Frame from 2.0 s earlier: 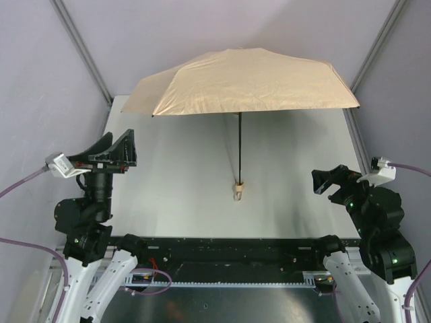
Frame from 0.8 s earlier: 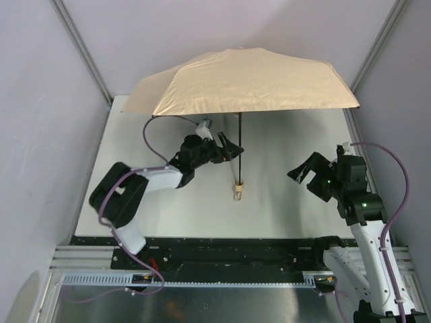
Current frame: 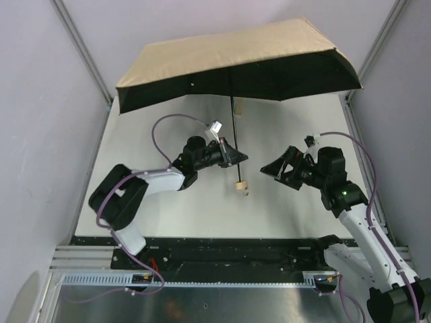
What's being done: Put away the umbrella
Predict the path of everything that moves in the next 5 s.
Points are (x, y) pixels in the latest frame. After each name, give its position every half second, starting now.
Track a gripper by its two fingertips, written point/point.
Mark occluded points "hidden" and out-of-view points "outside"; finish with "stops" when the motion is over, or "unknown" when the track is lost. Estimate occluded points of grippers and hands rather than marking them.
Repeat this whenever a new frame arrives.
beige umbrella with black lining: (240, 73) (228, 79) (231, 67) (271, 42) (277, 83) (275, 92) (279, 92) (286, 87) (283, 83) (285, 83) (283, 94)
robot's left gripper: (247, 157)/(248, 157) (237, 172)/(237, 172) (230, 156)/(230, 156) (234, 142)/(234, 142) (240, 185)/(241, 185) (241, 184)/(241, 184) (247, 187)/(248, 188) (255, 188)/(255, 189) (258, 189)/(258, 189) (258, 192)/(258, 192) (258, 194)/(258, 194)
robot's right gripper: (262, 169)/(274, 176) (241, 142)/(252, 150) (228, 124)/(241, 132) (244, 124)/(259, 131) (242, 125)/(255, 133) (243, 121)/(244, 122) (247, 124)/(248, 124) (263, 101)/(268, 109) (274, 78)/(275, 92) (283, 69)/(282, 78) (279, 74)/(279, 77)

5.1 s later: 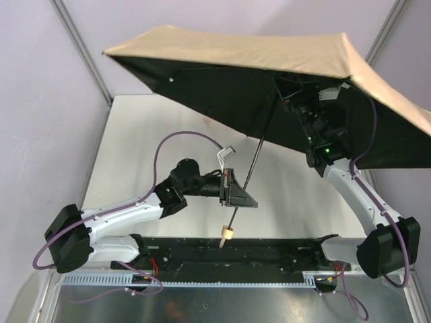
beige umbrella with black lining: (283, 97) (290, 99) (297, 101) (303, 102) (300, 99) (292, 109) (281, 125) (270, 136) (264, 142) (258, 138) (251, 131)
robot's left gripper: (257, 202)/(258, 202) (255, 198)/(255, 198) (252, 183)/(255, 185) (252, 188)/(261, 196) (252, 178)/(261, 190) (256, 192)/(256, 193) (239, 199)/(240, 199) (236, 202)/(236, 202) (232, 208)/(233, 208) (232, 195)/(233, 194) (233, 176)/(233, 176)
robot's right gripper: (273, 78)/(273, 80) (265, 90)/(266, 92) (262, 107)/(264, 109) (260, 103)/(263, 105) (267, 99)/(272, 100) (259, 95)/(265, 97) (252, 130)/(255, 132) (238, 138)/(241, 140) (236, 147)/(238, 149) (230, 150)/(237, 156) (240, 148)/(250, 158)

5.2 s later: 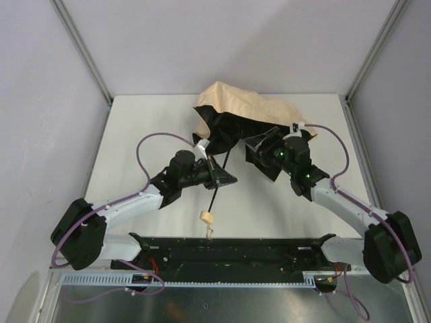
beige umbrella with black lining: (249, 129) (251, 130) (252, 130) (259, 137) (267, 143) (263, 131) (265, 120) (268, 100) (258, 89) (234, 110) (226, 127)
robot's left gripper: (236, 179)/(236, 179) (238, 184)/(239, 183) (236, 181)/(236, 181) (236, 191)/(236, 191) (234, 196)/(235, 196) (233, 175)/(240, 176) (231, 197)/(235, 198) (233, 172)/(240, 174) (200, 164)/(213, 170) (185, 165)/(201, 170) (178, 164)/(193, 170)
robot's right gripper: (244, 140)/(251, 150) (241, 123)/(247, 132) (239, 123)/(239, 123) (247, 131)/(248, 131) (255, 140)/(255, 140) (252, 135)/(252, 135) (253, 117)/(254, 117) (248, 116)/(248, 116) (247, 83)/(248, 82) (218, 138)/(219, 137) (225, 97)/(225, 97)

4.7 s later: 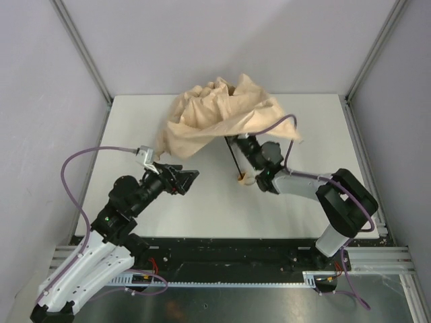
beige umbrella with black lining: (224, 118) (227, 132) (218, 143) (206, 148) (206, 150) (216, 140) (232, 130) (235, 142) (232, 147) (224, 140) (210, 146)
robot's left gripper: (182, 165)/(197, 170) (178, 166)/(193, 171) (176, 164)/(194, 163) (167, 161)/(186, 159) (145, 160)/(165, 157) (138, 145)/(161, 141) (169, 117)/(186, 118) (206, 117)/(218, 125) (222, 114)/(225, 117) (216, 113)/(220, 114) (200, 118)/(205, 118)
robot's right gripper: (221, 114)/(222, 113) (225, 114)/(226, 114) (217, 148)/(236, 139) (214, 178)/(228, 167) (198, 169)/(204, 164) (211, 164)/(212, 164) (240, 139)/(240, 139) (238, 150)/(238, 149) (232, 160)/(232, 160) (232, 168)/(249, 157) (241, 191)/(260, 181)

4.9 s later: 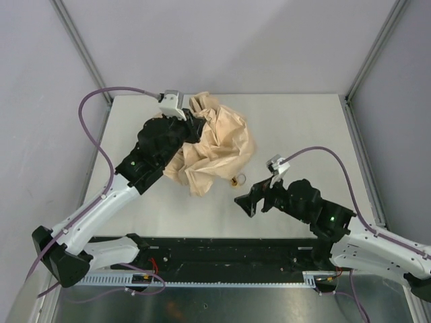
beige umbrella with black lining: (209, 145) (212, 148) (214, 149) (215, 151) (211, 153) (203, 147) (202, 154) (203, 166) (206, 171) (211, 170) (216, 169)
robot's left gripper: (200, 117)/(205, 118) (202, 132)/(206, 136) (205, 130)/(208, 134) (204, 130)/(206, 134) (195, 133)/(198, 137) (186, 126)/(189, 128) (181, 124)/(185, 124) (190, 136)/(193, 135) (191, 136)/(194, 134) (178, 131)/(187, 133) (206, 138)/(207, 138)
robot's right gripper: (236, 197)/(253, 185) (256, 193)/(269, 180) (225, 190)/(229, 184) (194, 223)/(196, 214) (233, 223)/(245, 208) (214, 193)/(218, 189) (229, 182)/(249, 168) (228, 195)/(240, 181) (212, 184)/(212, 184) (232, 166)/(233, 166) (226, 180)/(226, 180)

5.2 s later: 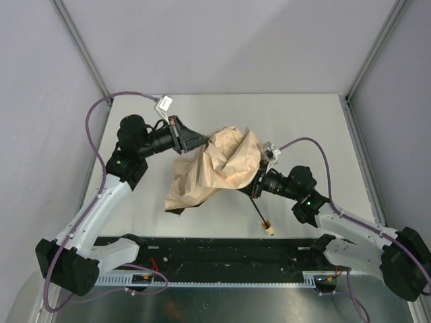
beige umbrella with black lining: (218, 169) (229, 167) (231, 168) (233, 167) (232, 160) (220, 152) (209, 142) (208, 140) (211, 142) (211, 144) (211, 149)
robot's left gripper: (209, 138)/(209, 138) (192, 140)/(202, 146) (218, 142)/(230, 144) (224, 139)/(232, 140) (217, 132)/(219, 133) (208, 134)/(211, 135) (185, 121)/(187, 120) (185, 127)/(186, 126) (188, 125)/(189, 124) (187, 126)/(189, 126) (200, 143)/(202, 145)
robot's right gripper: (228, 182)/(228, 182) (237, 177)/(237, 176) (232, 183)/(232, 182) (228, 185)/(229, 185) (237, 205)/(248, 192) (233, 178)/(245, 170) (213, 177)/(220, 173) (214, 166)/(214, 166) (210, 190)/(210, 189) (220, 209)/(224, 199) (227, 176)/(232, 170)

